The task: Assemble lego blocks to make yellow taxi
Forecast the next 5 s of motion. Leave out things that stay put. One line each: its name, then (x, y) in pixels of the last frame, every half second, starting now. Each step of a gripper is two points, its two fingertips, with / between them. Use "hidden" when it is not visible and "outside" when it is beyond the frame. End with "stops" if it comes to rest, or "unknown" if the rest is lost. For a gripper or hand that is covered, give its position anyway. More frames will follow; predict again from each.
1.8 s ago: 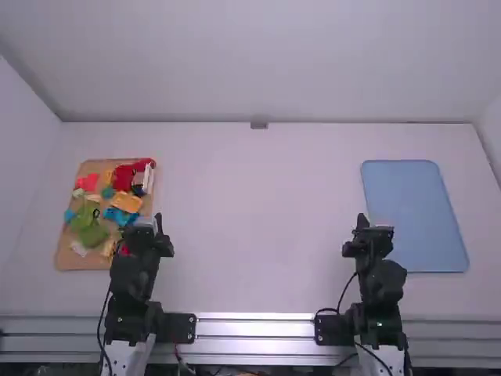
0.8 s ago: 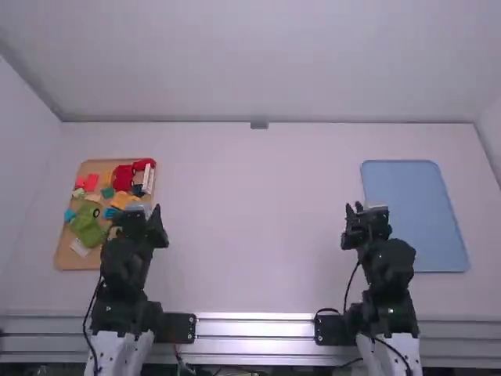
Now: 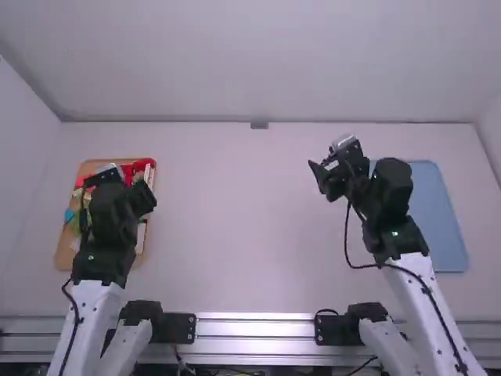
yellow wheeled lego car base: hidden (127, 202) (127, 202) (127, 202) (127, 202) (127, 202) (127, 202) hidden hidden (139, 194) (204, 208)
robot's left gripper: (114, 190)/(142, 179) (87, 186)/(121, 165) (76, 162)/(112, 137) (105, 174)/(133, 152) (116, 198)/(139, 176) (124, 215)/(142, 196) (122, 212)/(138, 192) (126, 217)/(141, 199) (127, 209)/(137, 197) (119, 194)/(135, 185) (214, 200)/(228, 211)
robot's right gripper: (310, 161)/(330, 150) (274, 135)/(294, 115) (248, 139)/(260, 111) (250, 159)/(256, 132) (263, 155)/(269, 126) (263, 155)/(268, 126) (263, 155)/(268, 126) (263, 155)/(268, 125) (263, 155)/(268, 125) (262, 151)/(268, 121) (270, 140)/(278, 114)

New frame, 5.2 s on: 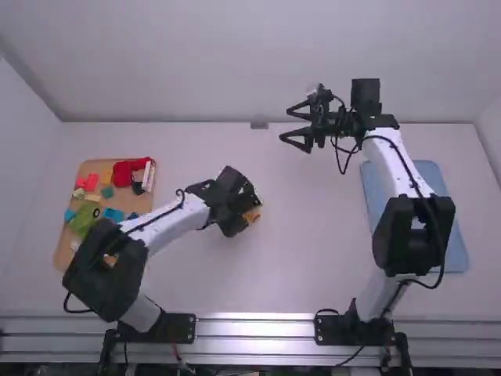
yellow wheeled lego car base: (247, 217) (254, 230) stops
robot's left gripper: (233, 214)/(242, 228) (246, 223)/(247, 239) (246, 227)/(246, 243) (243, 216)/(246, 245) (185, 174)/(211, 193) (106, 208)/(139, 189) (61, 254)/(82, 219) (53, 255)/(78, 224) (76, 237)/(109, 229) (94, 251)/(113, 249) (100, 247)/(113, 245)
robot's right gripper: (281, 136)/(287, 112) (268, 159)/(272, 130) (269, 161)/(269, 128) (269, 161)/(267, 127) (258, 159)/(254, 123) (239, 159)/(237, 123) (231, 163)/(229, 128) (233, 159)/(231, 123) (231, 156)/(229, 119) (234, 153)/(232, 116) (234, 153)/(232, 116)

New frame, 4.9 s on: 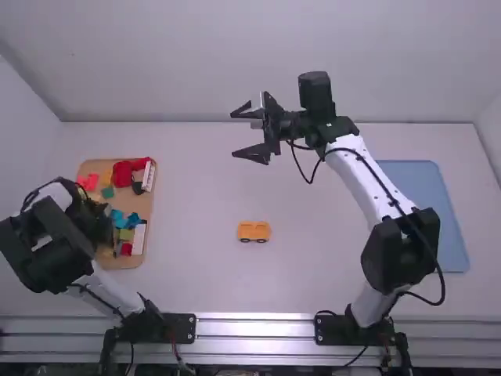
light yellow lego brick: (109, 248) hidden hidden hidden hidden hidden hidden hidden hidden (193, 161) hidden
robot's left gripper: (98, 247)/(113, 246) (100, 251)/(115, 250) (102, 253)/(115, 252) (104, 252)/(116, 251) (102, 257)/(116, 255) (107, 256)/(115, 255) (108, 253)/(111, 252) (97, 227)/(103, 225) (119, 187)/(125, 187) (183, 164)/(189, 167) (217, 163)/(222, 168)
robot's right gripper: (234, 153)/(232, 116) (234, 153)/(232, 116) (236, 151)/(235, 115) (239, 149)/(238, 113) (239, 149)/(239, 112) (239, 149)/(239, 112) (239, 149)/(239, 112) (239, 147)/(239, 110) (237, 131)/(247, 100) (239, 143)/(252, 127) (249, 155)/(264, 146)

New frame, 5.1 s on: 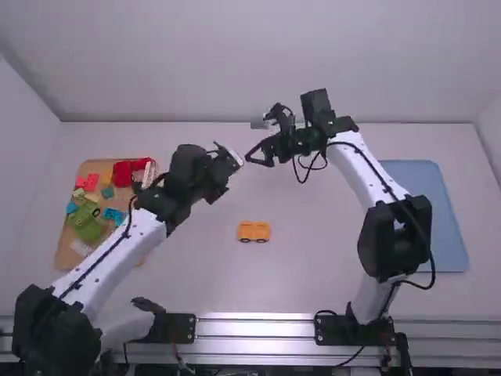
light yellow lego brick: hidden hidden hidden (242, 146) (242, 146) hidden hidden hidden (247, 160) (244, 163) (244, 165)
robot's left gripper: (221, 165)/(226, 170) (231, 158)/(235, 163) (231, 153)/(237, 157) (238, 148)/(244, 152) (238, 147)/(244, 150) (235, 146)/(241, 149) (231, 146)/(259, 163) (235, 146)/(250, 169) (244, 154)/(250, 181) (245, 160)/(249, 175) (245, 161)/(247, 168)
robot's right gripper: (246, 158)/(261, 148) (240, 157)/(254, 146) (238, 151)/(248, 140) (235, 147)/(244, 138) (235, 145)/(241, 139) (232, 143)/(237, 138) (236, 140)/(240, 136) (253, 144)/(254, 138) (246, 156)/(244, 149) stops

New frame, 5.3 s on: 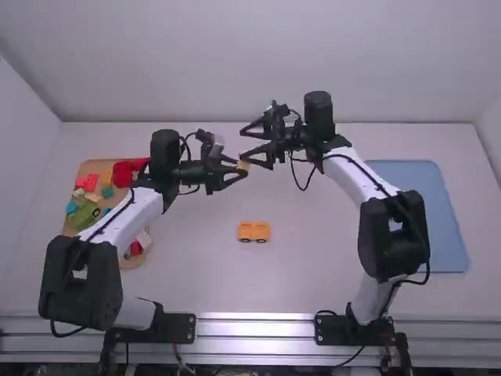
light yellow lego brick: (243, 166) hidden hidden hidden hidden hidden hidden hidden (213, 233) stops
robot's left gripper: (244, 166)/(247, 172) (232, 192)/(239, 195) (204, 216)/(213, 214) (214, 226)/(221, 221) (216, 237)/(220, 229) (219, 238)/(221, 230) (218, 245)/(219, 216) (206, 231)/(217, 201) (177, 168)/(214, 166) (208, 182)/(219, 211) (218, 203)/(219, 234)
robot's right gripper: (242, 155)/(242, 131) (271, 131)/(298, 122) (278, 135)/(312, 135) (273, 137)/(306, 136) (271, 182)/(285, 155) (273, 191)/(274, 156) (272, 197)/(271, 161) (273, 200)/(272, 165) (274, 195)/(276, 160) (279, 215)/(277, 179) (262, 225)/(260, 190)

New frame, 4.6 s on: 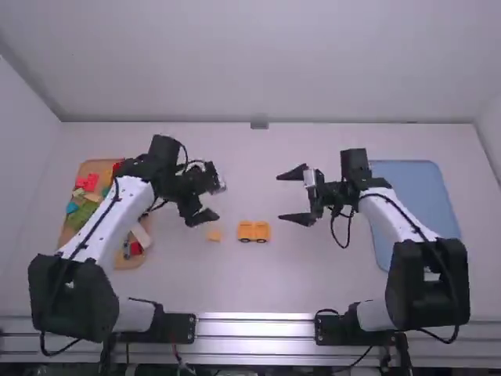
light yellow lego brick: (213, 233) (213, 233) (213, 233) (213, 233) (217, 233) (231, 230) (245, 227) stops
robot's left gripper: (211, 186)/(217, 217) (215, 205)/(216, 236) (214, 214)/(215, 242) (214, 224)/(215, 244) (215, 232)/(216, 241) (218, 223)/(219, 232) (245, 222)/(243, 231) (246, 221)/(246, 230) (245, 223)/(245, 231) (244, 224)/(244, 232) (243, 220)/(244, 228)
robot's right gripper: (278, 215)/(276, 179) (261, 226)/(259, 192) (256, 228)/(255, 195) (255, 225)/(254, 194) (255, 226)/(252, 194) (257, 236)/(258, 208) (257, 242)/(257, 215) (256, 250)/(260, 221) (255, 242)/(258, 214) (256, 237)/(258, 222) (254, 234)/(255, 218)

